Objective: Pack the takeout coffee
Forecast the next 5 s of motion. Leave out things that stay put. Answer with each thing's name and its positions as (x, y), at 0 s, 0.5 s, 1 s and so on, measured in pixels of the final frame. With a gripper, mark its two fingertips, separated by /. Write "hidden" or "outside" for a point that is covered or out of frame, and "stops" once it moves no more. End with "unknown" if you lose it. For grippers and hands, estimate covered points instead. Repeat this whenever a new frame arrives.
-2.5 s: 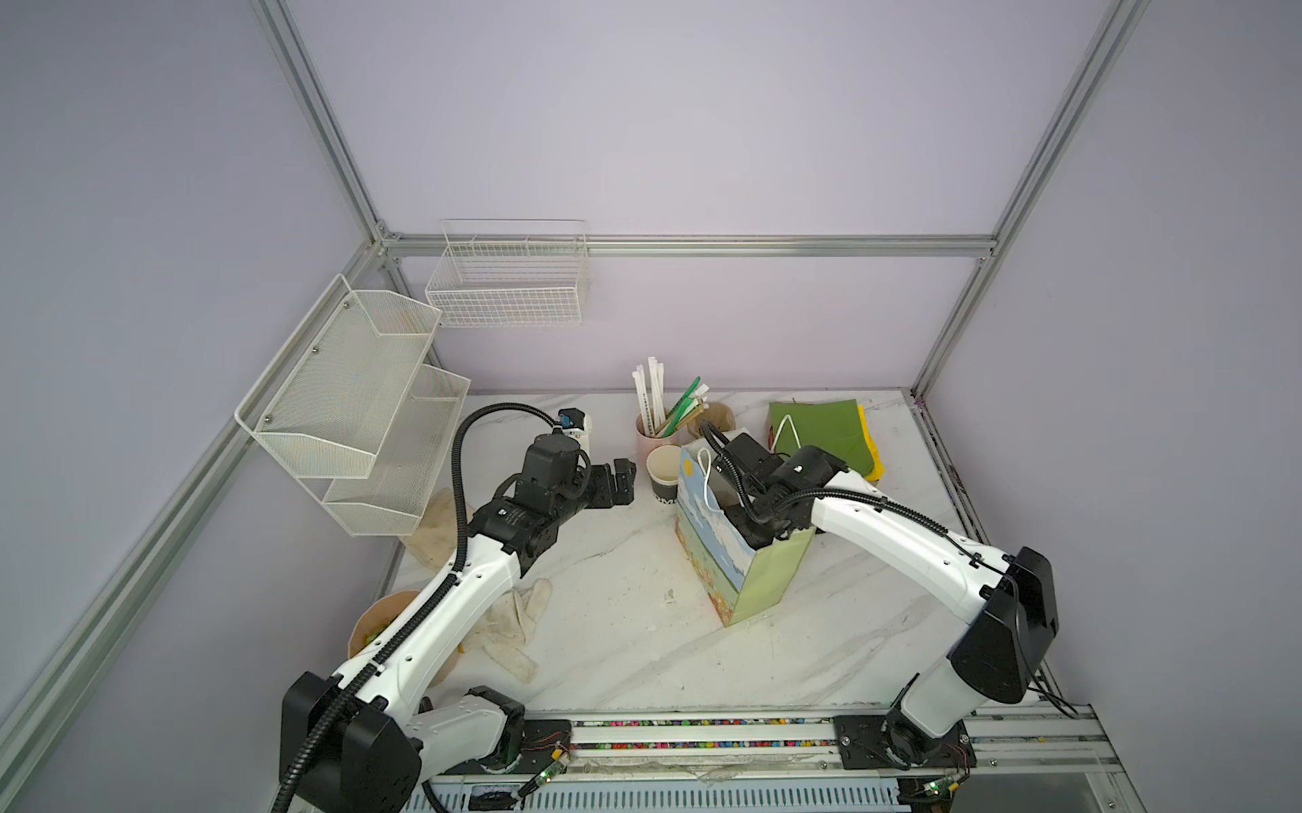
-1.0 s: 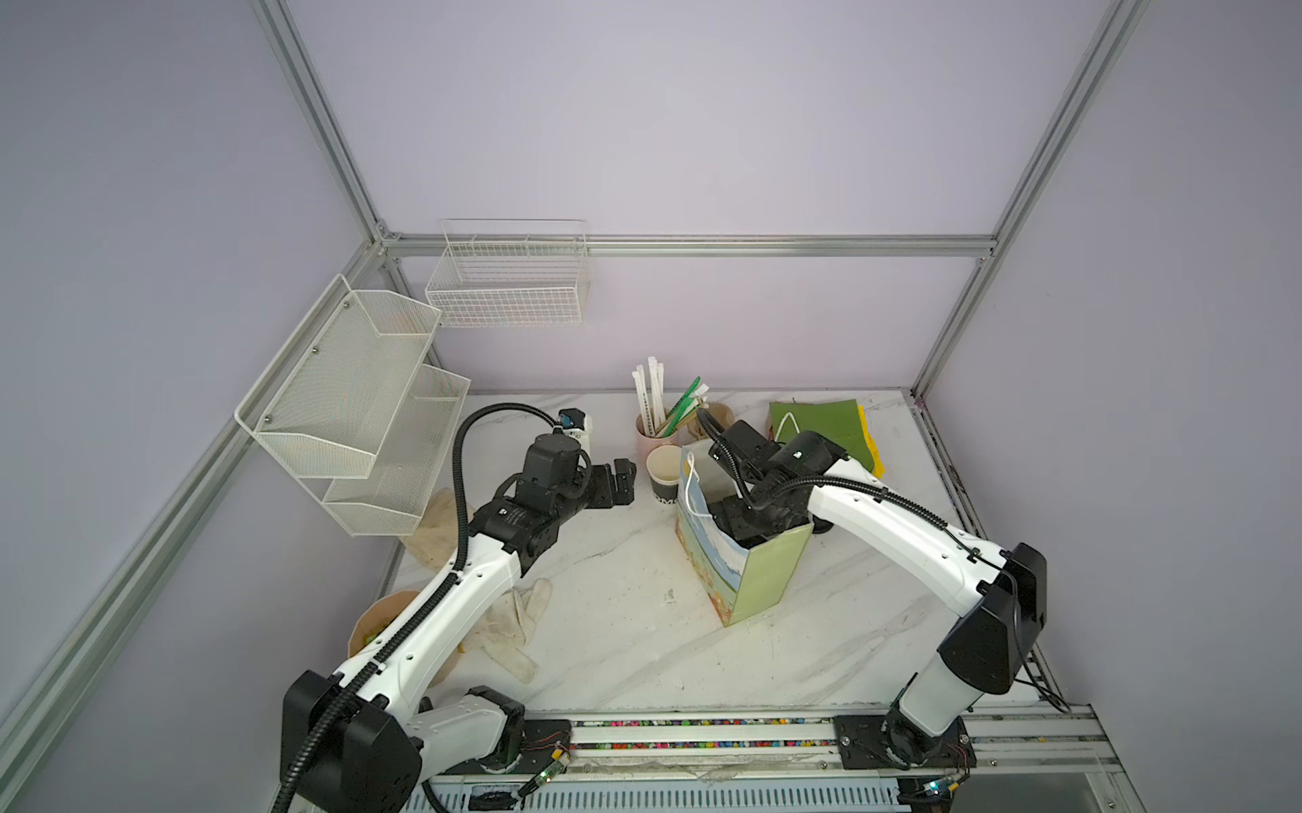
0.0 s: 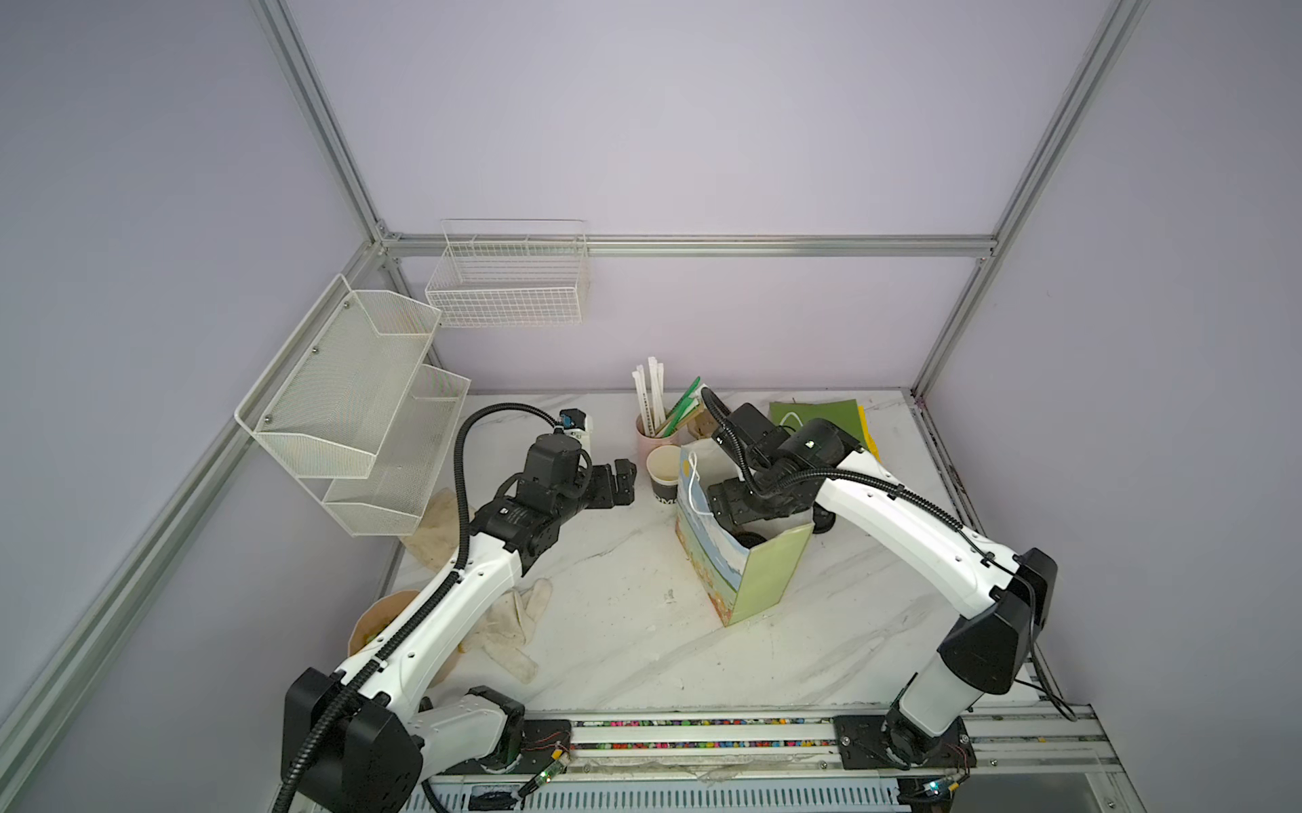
robot's left gripper: (584, 470)/(634, 469) (584, 471)/(635, 469) (585, 471)/(635, 469) (585, 471)/(635, 469) (585, 471)/(635, 469) (593, 459)/(643, 457) (601, 417)/(651, 414) (614, 407)/(662, 403) (611, 397)/(650, 387) (630, 390)/(665, 379) (624, 401)/(654, 393)
robot's right gripper: (719, 515)/(772, 503) (714, 500)/(768, 489) (705, 485)/(759, 474) (698, 465)/(752, 454) (708, 427)/(762, 416) (774, 408)/(834, 403) (787, 431)/(847, 432) (792, 427)/(852, 433) (787, 427)/(846, 434) (781, 427)/(839, 435) (776, 425)/(834, 432)

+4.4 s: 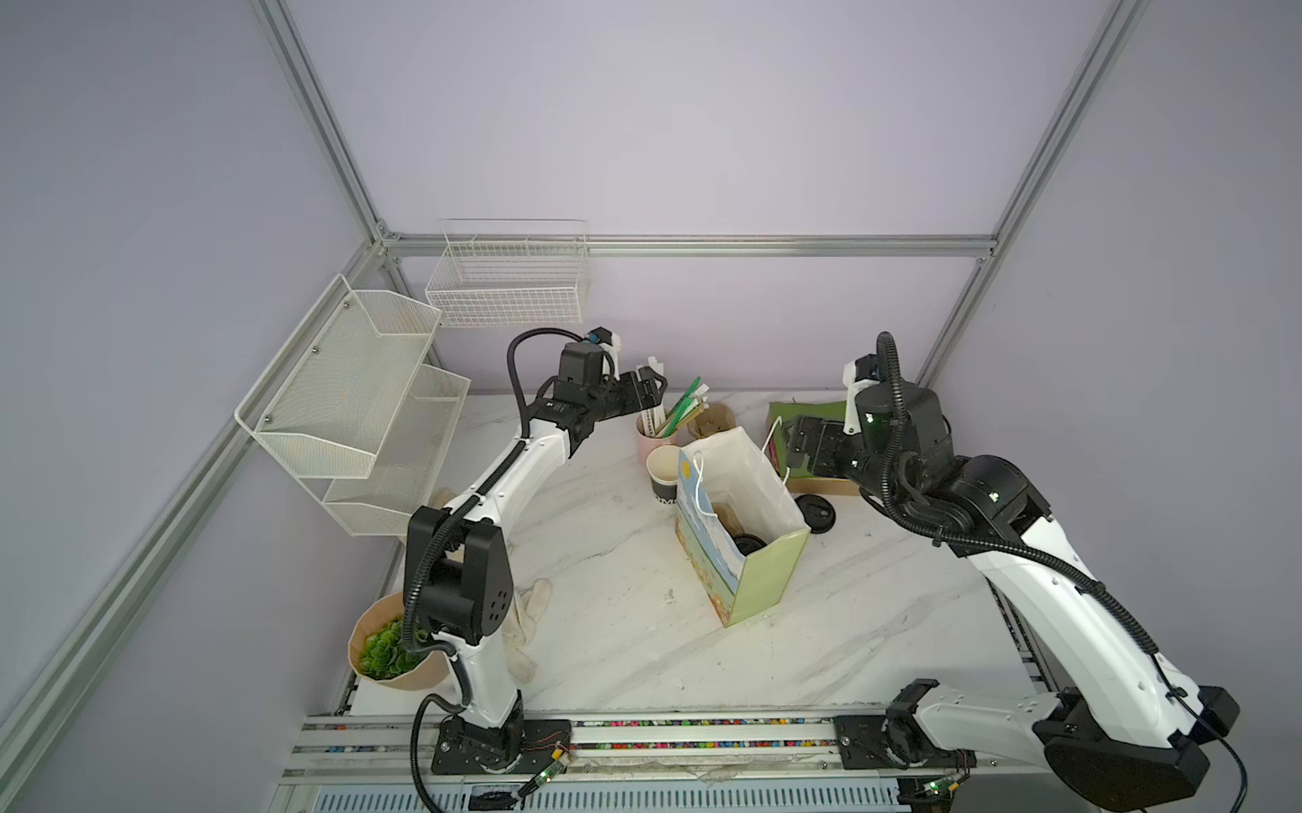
white wrapped straw: (653, 396) (653, 396) (653, 396) (653, 396) (653, 396) (653, 396) (653, 396) (650, 391) (647, 383) (673, 360) (704, 382)
robot's left gripper: (630, 392)/(666, 382) (626, 400)/(656, 392) (626, 389)/(650, 383) (633, 377)/(649, 373) (634, 381)/(644, 379) (638, 379)/(639, 378) (639, 377)/(640, 377) (631, 353)/(632, 353) (630, 332)/(632, 332) (655, 297)/(657, 297) (690, 306)/(692, 307)
robot's right gripper: (783, 426)/(841, 434) (776, 425)/(834, 432) (780, 427)/(837, 434) (781, 428)/(839, 434) (785, 427)/(842, 434) (784, 429)/(841, 436) (783, 430)/(840, 436) (779, 433)/(835, 439) (781, 432)/(836, 440) (793, 426)/(850, 439) (831, 410)/(885, 434)

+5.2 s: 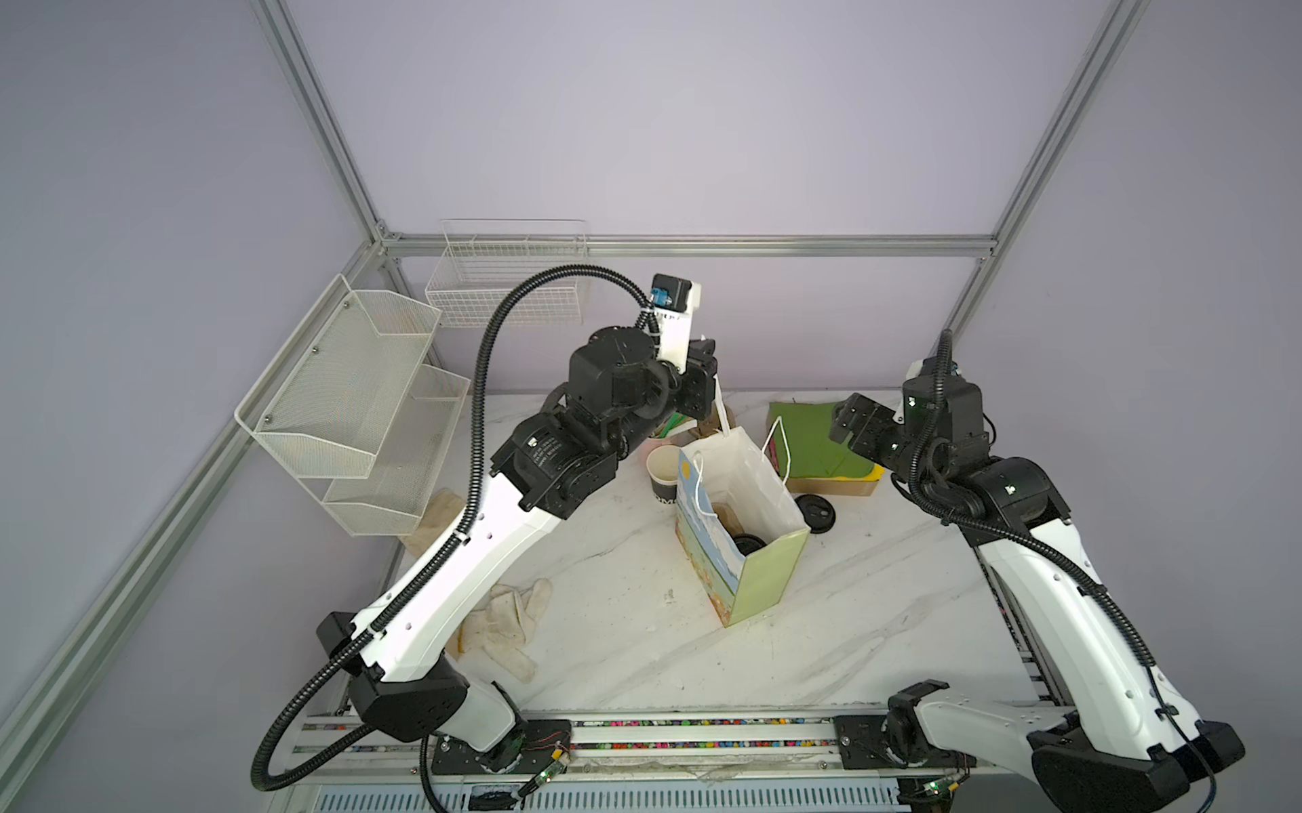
white wrapped straw: (718, 402) (726, 469) (730, 500) (732, 506) (730, 500) stops
robot's left gripper: (711, 344)/(712, 344) (725, 418)/(726, 418) (745, 453)/(746, 454) (739, 459)/(753, 464) (729, 407)/(784, 434) (660, 338)/(731, 363) (573, 435)/(640, 456) (541, 466)/(607, 479) stops
robot's right gripper: (836, 408)/(888, 434) (832, 418)/(881, 443) (829, 422)/(877, 446) (828, 422)/(877, 446) (831, 423)/(878, 449) (820, 441)/(864, 468) (803, 439)/(840, 460) (799, 447)/(826, 462) (803, 446)/(818, 454) (800, 452)/(816, 461) (808, 457)/(809, 458)

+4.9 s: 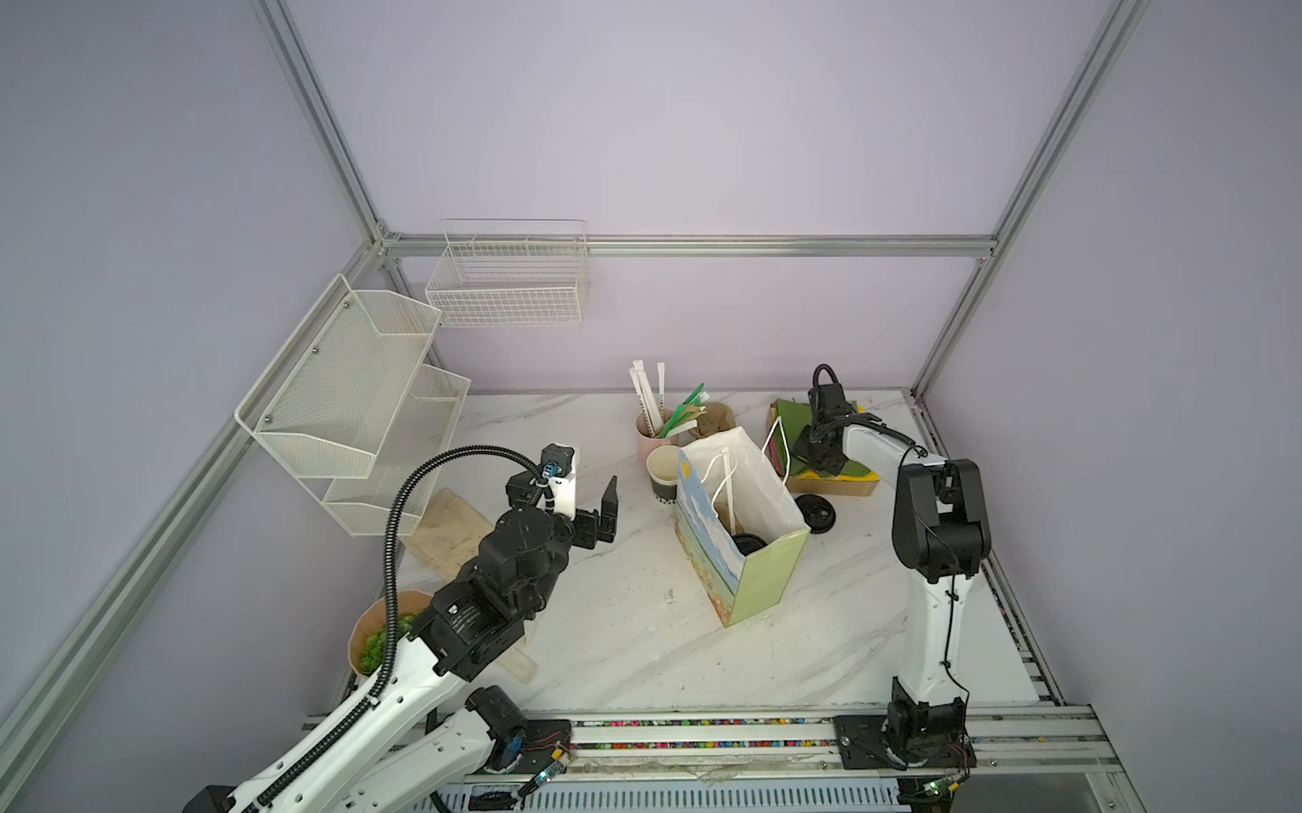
robot's right gripper: (808, 458)/(809, 459) (815, 443)/(816, 444) (823, 432)/(824, 433) (820, 432)/(821, 433) (788, 437)/(810, 452) (779, 449)/(799, 460) (785, 453)/(792, 456) (782, 446)/(793, 452) (779, 439)/(796, 448) (776, 452)/(790, 458) (779, 456)/(785, 459)

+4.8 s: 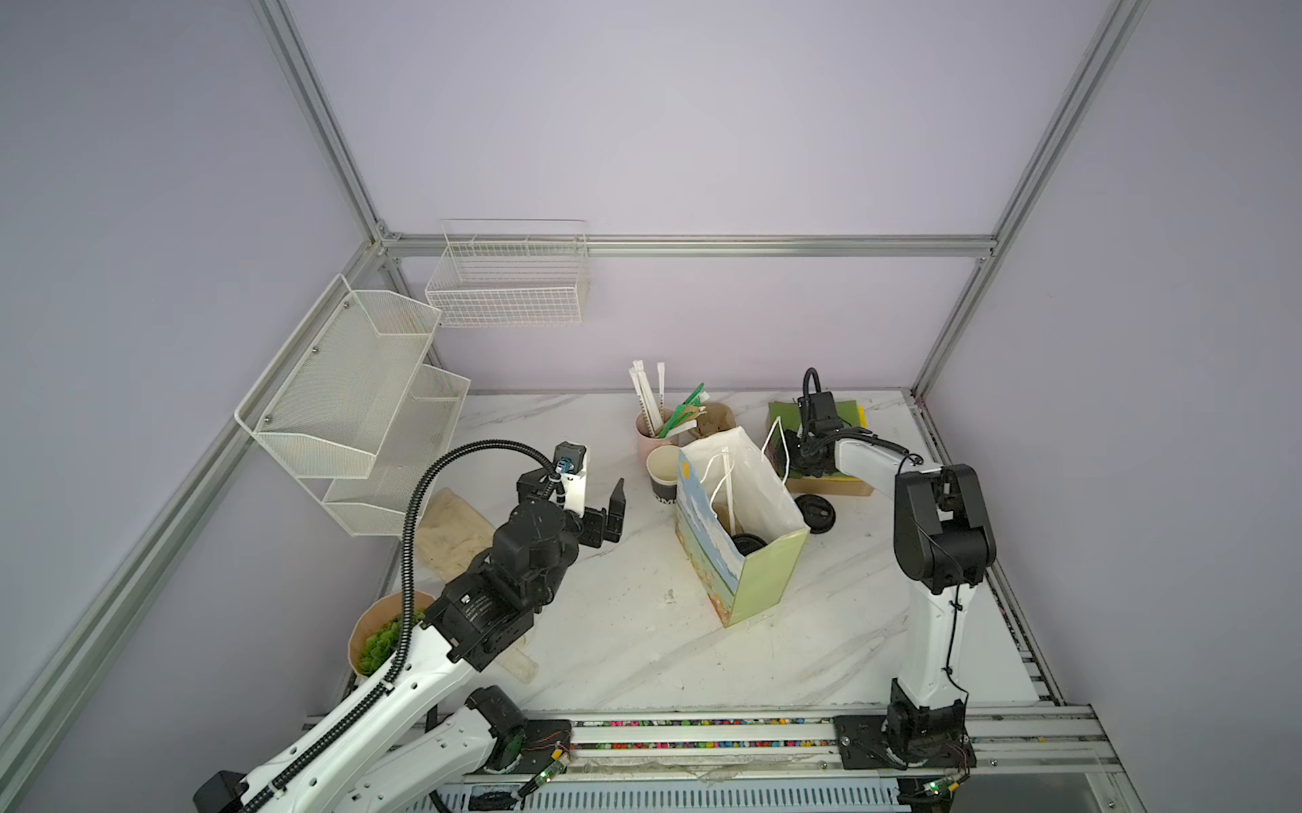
green napkin: (816, 435) (816, 434) (821, 434) (828, 421) (842, 391) (852, 375) (819, 393) (769, 433) (756, 465) (745, 484) (742, 496)
robot's right gripper: (777, 454)/(788, 459) (782, 457)/(783, 458) (797, 450)/(798, 451) (813, 427)/(814, 427) (845, 380)/(846, 381) (862, 353)/(862, 354) (856, 384)/(856, 384) (795, 441)/(794, 441) (770, 472)/(771, 472) (756, 496)/(757, 496) (757, 485)/(764, 486)

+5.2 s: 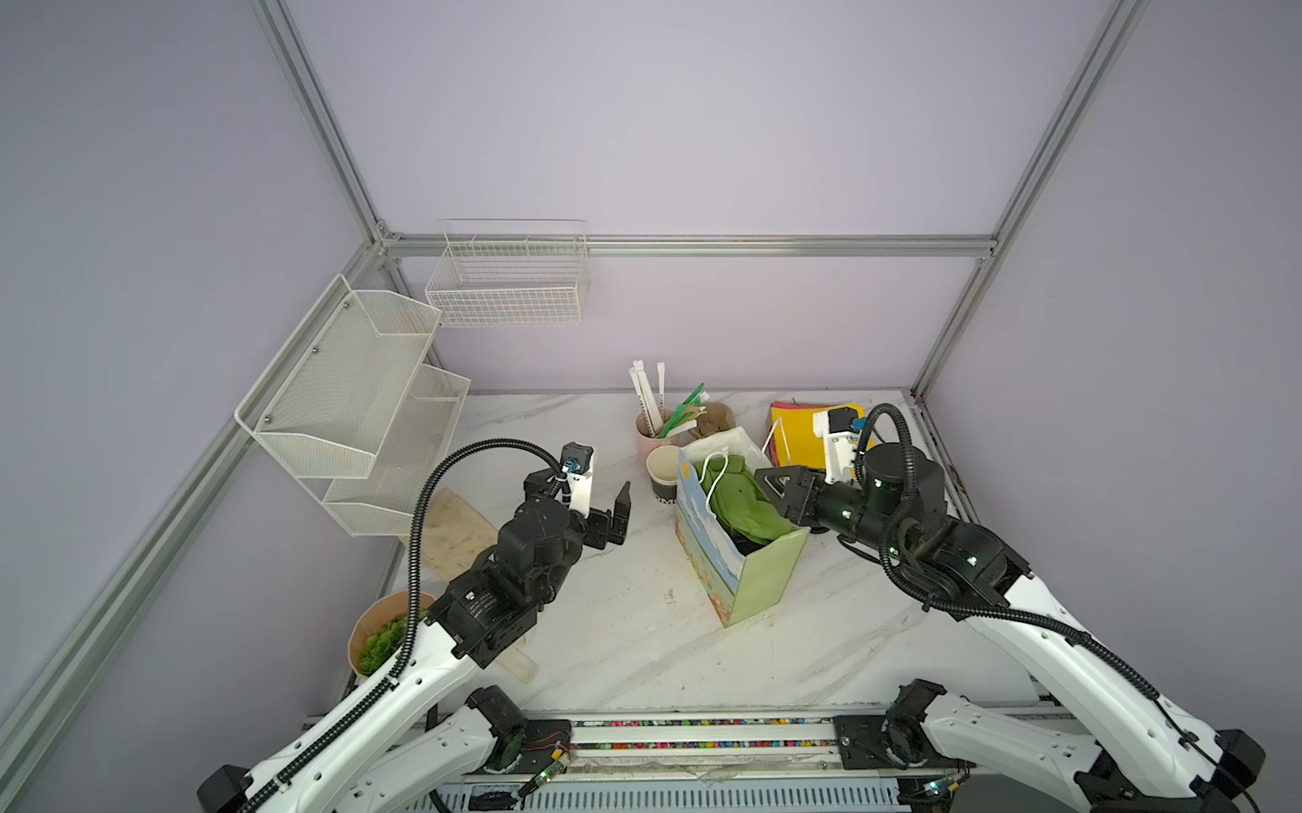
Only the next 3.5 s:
robot's left gripper: (567, 466)/(627, 484) (566, 466)/(627, 484) (565, 465)/(626, 484) (559, 466)/(621, 482) (554, 473)/(614, 482) (506, 497)/(562, 493) (468, 512)/(521, 496) (481, 508)/(531, 497)
robot's right gripper: (755, 474)/(768, 476) (737, 483)/(744, 484) (749, 441)/(769, 442) (802, 412)/(857, 426) (872, 415)/(927, 445) (879, 471)/(927, 499) (850, 470)/(897, 487) (843, 464)/(891, 478)

